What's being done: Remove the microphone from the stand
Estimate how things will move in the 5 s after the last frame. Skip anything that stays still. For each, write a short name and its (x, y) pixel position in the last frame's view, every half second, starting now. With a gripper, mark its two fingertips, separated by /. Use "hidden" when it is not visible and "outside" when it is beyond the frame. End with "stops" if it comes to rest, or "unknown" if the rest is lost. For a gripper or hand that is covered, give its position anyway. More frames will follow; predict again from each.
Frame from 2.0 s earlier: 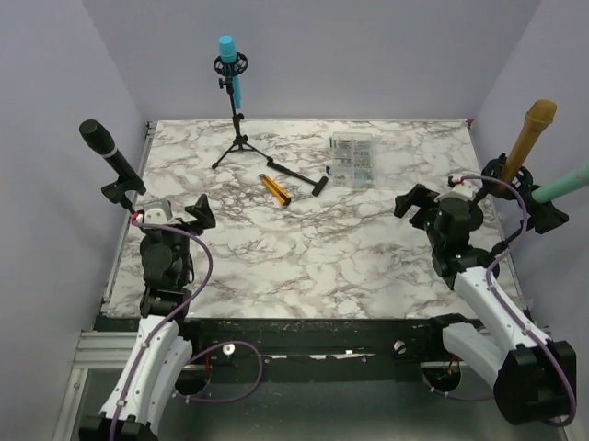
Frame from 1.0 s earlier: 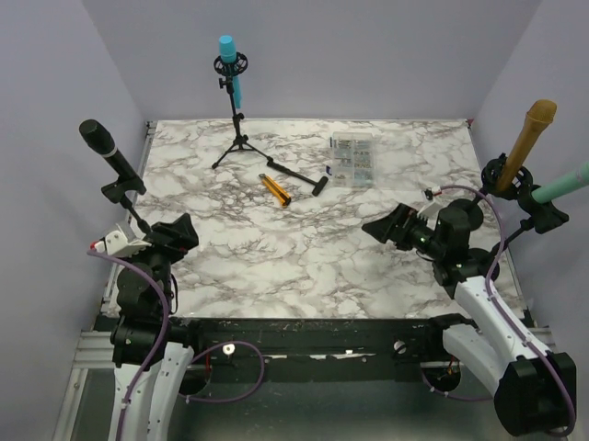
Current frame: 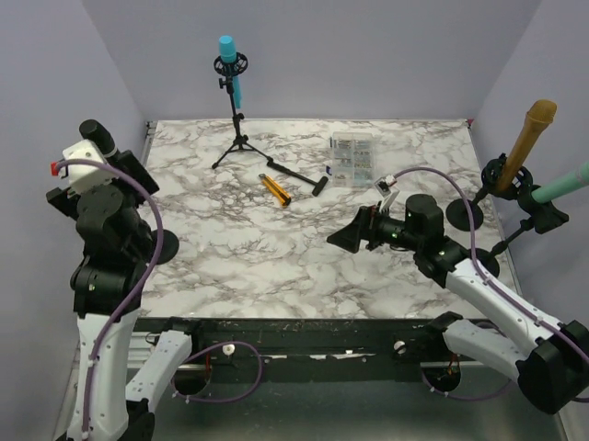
black microphone: (111, 154) (111, 154) (109, 155) (122, 153) (157, 157) (214, 166) (271, 179) (282, 190) (281, 198) stops
black round-base microphone stand: (144, 224) (144, 224) (145, 224) (148, 223) (172, 224) (223, 231) (260, 240) (274, 249) stops
robot's left gripper: (85, 186)/(128, 163) (81, 176)/(120, 152) (92, 164)/(117, 149) (113, 153)/(126, 148) (152, 155)/(165, 154) (226, 167)/(237, 170) (296, 182)/(306, 189) (278, 186)/(293, 197) (250, 194)/(281, 218) (219, 220)/(253, 235) (227, 221)/(260, 235)
robot's right gripper: (329, 237)/(345, 231) (332, 231)/(349, 225) (334, 230)/(350, 224) (331, 232)/(349, 228) (311, 238)/(338, 234) (312, 240)/(339, 233) (327, 235)/(356, 229) (292, 245)/(319, 230) (284, 237)/(310, 217) (266, 228)/(293, 209) (270, 215)/(283, 207)

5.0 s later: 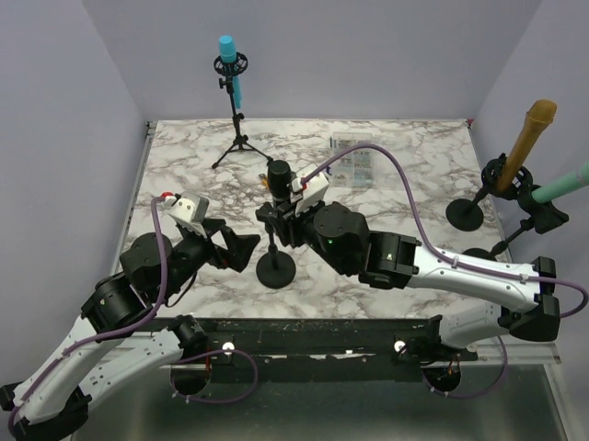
black microphone: (282, 196) (295, 190) (297, 191) (297, 194) (296, 194) (295, 195) (309, 182) (357, 180) (359, 223) (359, 237) (355, 236)
black round-base microphone stand: (274, 252) (278, 250) (287, 248) stops
robot's left gripper: (227, 221)/(260, 235) (243, 213)/(269, 231) (269, 210)/(284, 241) (278, 197)/(287, 233) (279, 195)/(285, 229) (283, 211)/(283, 215) (282, 208)/(284, 217) (279, 198)/(284, 220) (267, 185)/(283, 213) (252, 199)/(273, 198) (268, 210)/(278, 196)
robot's right gripper: (270, 215)/(283, 206) (285, 209)/(296, 199) (288, 212)/(296, 200) (288, 217)/(294, 204) (287, 217)/(294, 204) (286, 218)/(292, 205) (296, 192)/(304, 180) (347, 191)/(361, 187) (353, 231)/(366, 229) (353, 242)/(365, 241) (348, 240)/(360, 239)

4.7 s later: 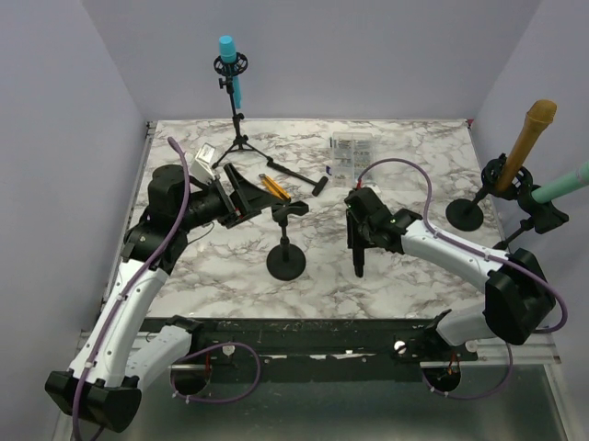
black microphone: (356, 236) (354, 236) (352, 237) (350, 237) (349, 238) (348, 236) (345, 228) stops
robot's left gripper: (262, 208)/(277, 197) (271, 212)/(279, 199) (279, 213)/(284, 202) (284, 213)/(287, 208) (282, 215)/(284, 211) (280, 218)/(285, 210) (278, 221)/(286, 211) (278, 221)/(286, 211) (280, 219)/(287, 210) (283, 214)/(286, 211) (282, 227)/(285, 224)
robot's right gripper: (351, 241)/(363, 240) (347, 241)/(359, 240) (345, 242)/(356, 241) (343, 242)/(355, 241) (343, 242)/(354, 240) (343, 246)/(354, 245) (341, 235)/(353, 234) (336, 231)/(354, 231) (334, 213)/(355, 213) (339, 217)/(359, 216) (343, 227)/(363, 226)

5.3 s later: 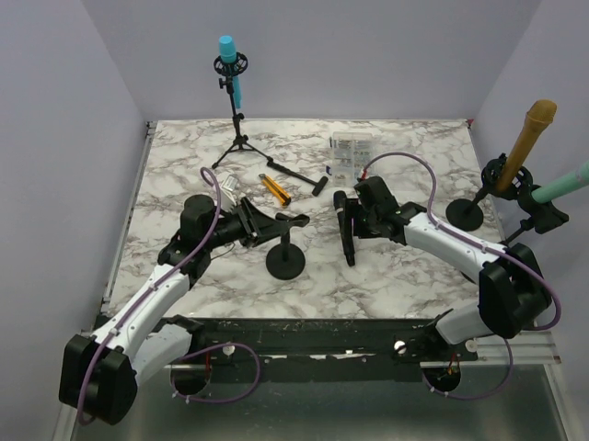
black round-base microphone stand: (286, 250) (281, 229) (282, 216) (299, 207) (298, 211) stops
robot's left gripper: (284, 229)/(287, 226) (285, 200)/(288, 197) (295, 182)/(297, 178) (308, 176)/(310, 172) (302, 182)/(304, 177) (285, 195)/(293, 181) (263, 189)/(276, 176) (215, 130)/(234, 118) (201, 83)/(213, 68) (213, 84)/(218, 69) (226, 80)/(227, 67)

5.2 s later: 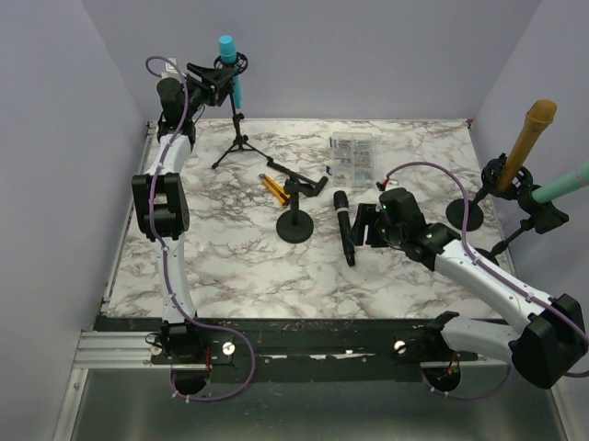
blue microphone: (231, 69) (223, 70) (214, 71) (212, 92) (219, 132) (225, 165) (231, 176) (234, 183) stops
black tripod microphone stand: (237, 118) (229, 120) (221, 122) (217, 142) (221, 178) (225, 207) (234, 217) (241, 229) stops
robot's left gripper: (229, 80)/(229, 69) (231, 77)/(230, 70) (218, 80)/(218, 75) (204, 95)/(203, 90) (222, 155)/(222, 150) (231, 183)/(231, 180) (234, 189)/(233, 185) (241, 209)/(241, 199) (221, 204)/(235, 193) (184, 188)/(214, 180) (196, 165)/(235, 162)
robot's right gripper: (350, 234)/(370, 234) (350, 234)/(370, 234) (349, 236)/(369, 236) (349, 238)/(368, 238) (343, 242)/(362, 242) (341, 245)/(359, 245) (340, 246)/(359, 246) (340, 245)/(359, 246) (337, 219)/(356, 218) (335, 213)/(354, 212) (362, 210)/(387, 212)

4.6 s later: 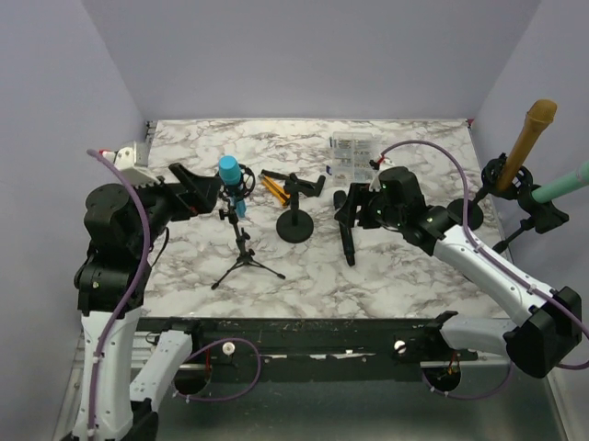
blue microphone: (234, 184) (234, 184) (234, 184) (234, 184) (229, 172) (210, 157) (257, 181) (309, 226) (319, 236) (328, 232) (349, 223)
robot's left gripper: (187, 183)/(218, 177) (198, 164)/(237, 162) (207, 162)/(242, 161) (222, 169)/(244, 169) (222, 161)/(239, 161) (201, 135)/(219, 138) (214, 158)/(228, 166) (298, 199)/(305, 203) (308, 201)/(313, 204) (308, 200)/(313, 203) (291, 192)/(307, 201)
robot's right gripper: (336, 216)/(356, 215) (365, 210)/(391, 213) (372, 212)/(401, 214) (367, 218)/(395, 218) (363, 220)/(392, 220) (363, 220)/(391, 220) (335, 225)/(354, 216) (323, 234)/(323, 220) (323, 235)/(321, 229) (320, 234)/(319, 232) (321, 228)/(322, 225)

